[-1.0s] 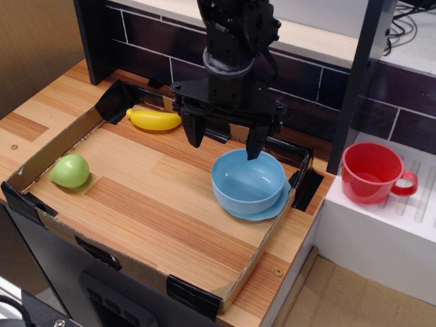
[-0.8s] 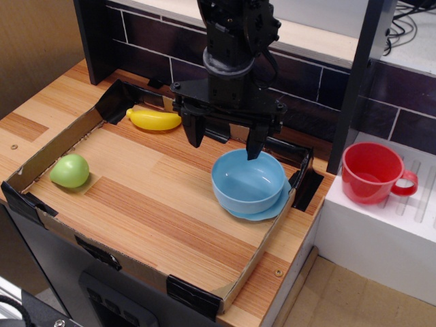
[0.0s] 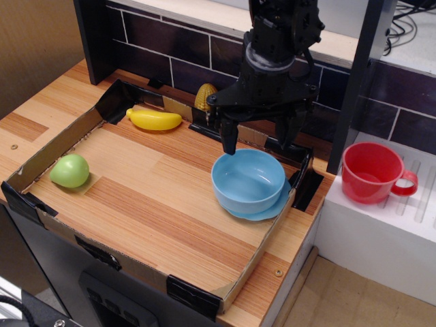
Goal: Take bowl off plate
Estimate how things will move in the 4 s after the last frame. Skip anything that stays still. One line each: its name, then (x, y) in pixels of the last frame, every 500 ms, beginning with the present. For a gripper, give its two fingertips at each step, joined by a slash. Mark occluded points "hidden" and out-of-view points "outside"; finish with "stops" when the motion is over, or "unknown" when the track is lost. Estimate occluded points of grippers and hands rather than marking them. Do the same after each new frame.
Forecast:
light blue bowl: (248, 181) (248, 181) (248, 181) (246, 181) (243, 181) (225, 189) (196, 217) (191, 230) (191, 232)
black robot gripper: (230, 153)/(285, 148) (238, 168)/(289, 157) (247, 182)/(296, 168) (259, 182)/(289, 173) (272, 181)/(283, 178) (257, 187)/(270, 185) (230, 215)/(243, 213) (217, 224)/(240, 220) (199, 225)/(258, 215)

